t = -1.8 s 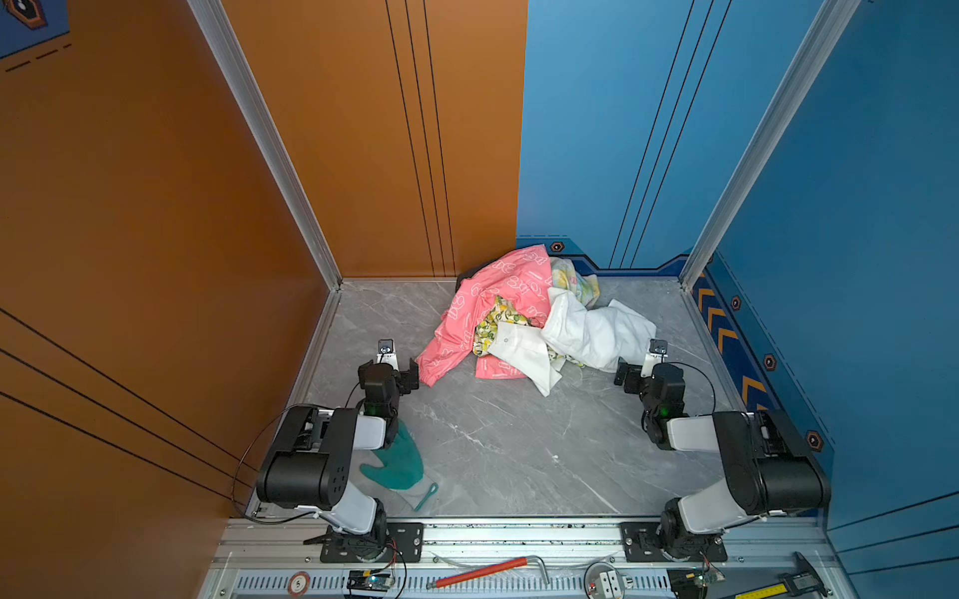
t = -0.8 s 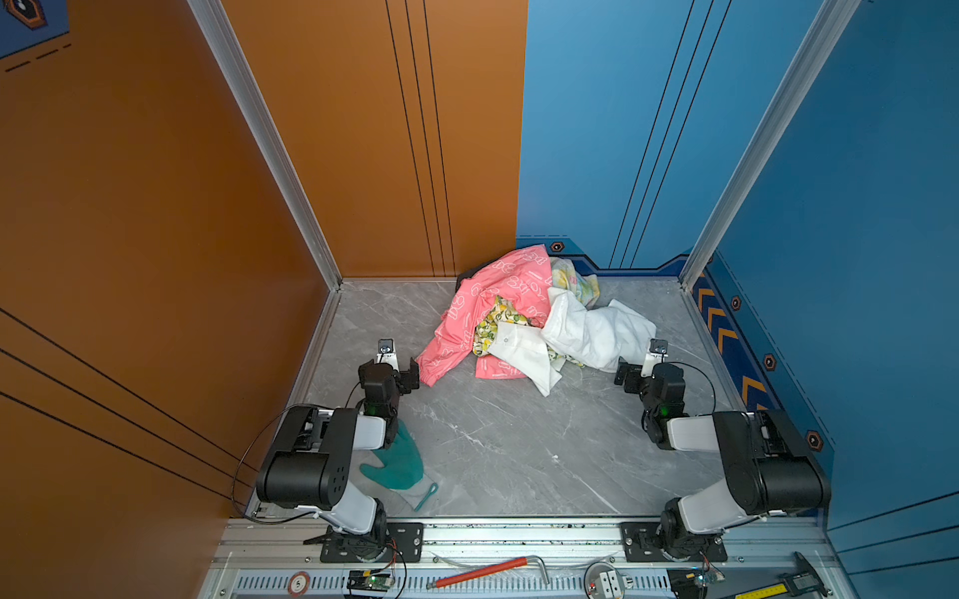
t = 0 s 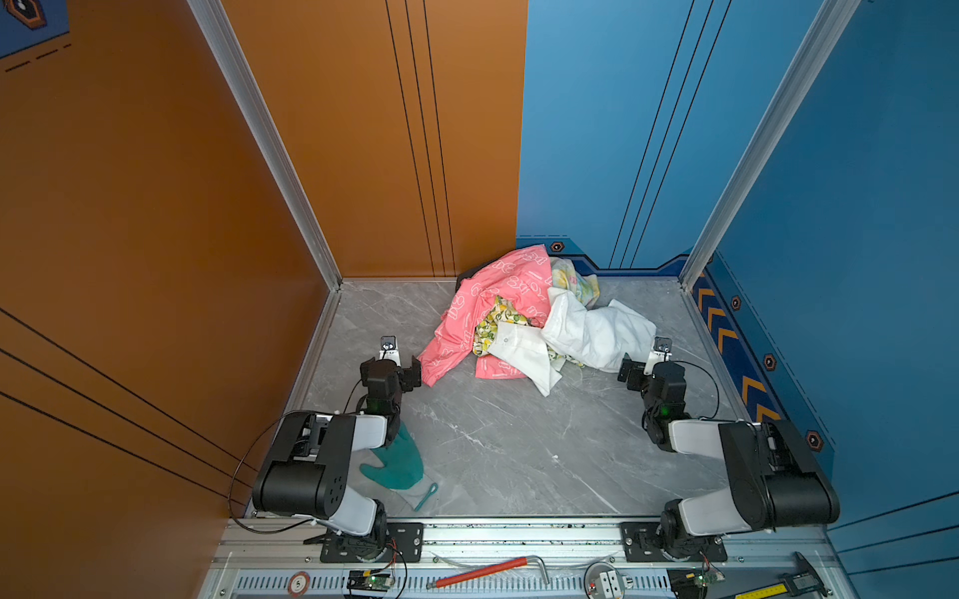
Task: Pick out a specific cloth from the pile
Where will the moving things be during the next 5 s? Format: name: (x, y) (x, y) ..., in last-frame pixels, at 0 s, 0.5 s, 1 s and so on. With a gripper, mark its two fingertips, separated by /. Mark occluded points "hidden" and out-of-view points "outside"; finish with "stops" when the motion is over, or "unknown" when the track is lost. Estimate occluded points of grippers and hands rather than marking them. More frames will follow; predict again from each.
pink patterned cloth: (489, 307) (489, 307) (489, 307) (489, 307) (489, 307) (489, 307) (490, 308) (500, 301) (505, 285) (490, 273) (442, 261)
yellow lemon-print cloth: (499, 326) (499, 326) (499, 326) (499, 326) (499, 326) (499, 326) (500, 326) (502, 323) (512, 323) (512, 345) (509, 371)
small off-white cloth: (526, 353) (526, 353) (526, 353) (526, 353) (526, 353) (526, 353) (526, 353) (527, 355) (528, 364) (525, 376) (523, 378)
left gripper: (372, 358)/(417, 356) (367, 329)/(415, 325) (407, 333)/(441, 332) (440, 336)/(462, 337) (449, 314)/(469, 316) (477, 288)/(495, 289) (497, 282)/(510, 282) (503, 262)/(515, 260) (501, 223)/(512, 221) (475, 193)/(485, 192) (421, 172)/(430, 170)
right gripper: (623, 358)/(664, 361) (641, 325)/(685, 328) (597, 322)/(637, 324) (557, 320)/(595, 319) (554, 320)/(593, 318) (568, 325)/(607, 323) (582, 328)/(621, 326) (584, 326)/(625, 326) (579, 323)/(620, 323) (569, 320)/(608, 320) (560, 317)/(599, 317)

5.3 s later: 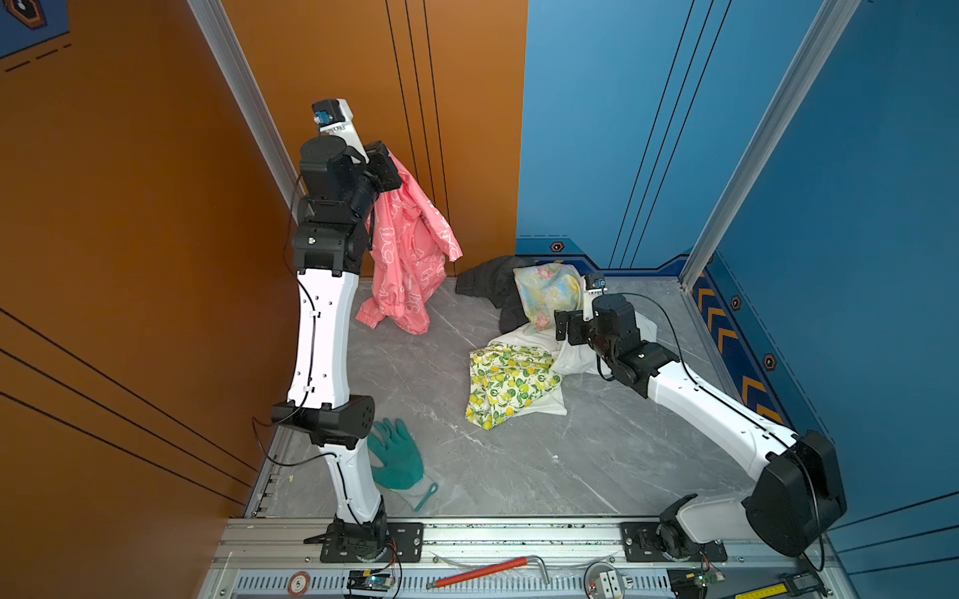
pink patterned cloth: (405, 252) (403, 258) (401, 265) (393, 282) (386, 305) (383, 324) (382, 330) (377, 333) stops
left gripper: (382, 159)/(391, 157) (379, 170)/(388, 169) (375, 182)/(384, 180) (370, 214)/(379, 213) (378, 253)/(387, 252) (405, 290)/(416, 290) (408, 312)/(419, 311) (393, 318)/(405, 317) (384, 318)/(397, 316) (374, 316)/(405, 315) (384, 378)/(412, 375)

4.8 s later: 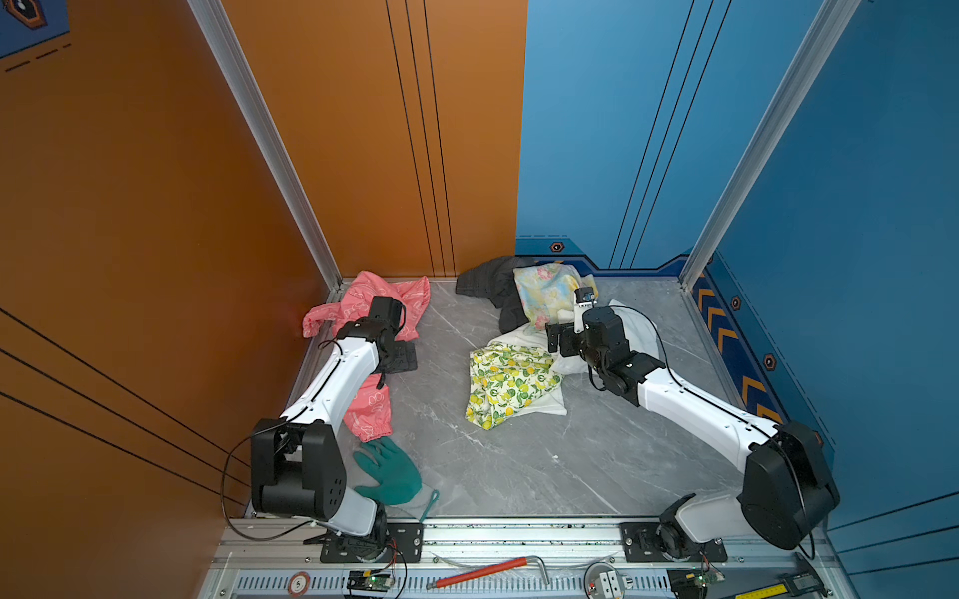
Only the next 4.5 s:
left gripper: (385, 362)/(415, 361) (381, 410)/(406, 404) (384, 400)/(399, 397) (382, 330)/(393, 328) (381, 308)/(392, 306) (365, 294)/(394, 293) (358, 329)/(399, 328) (365, 357)/(409, 356) stops
right gripper: (547, 326)/(586, 326) (545, 334)/(584, 332) (547, 336)/(586, 335) (548, 333)/(587, 331) (556, 329)/(595, 329) (579, 322)/(619, 322) (624, 332)/(668, 336) (619, 360)/(659, 364) stops

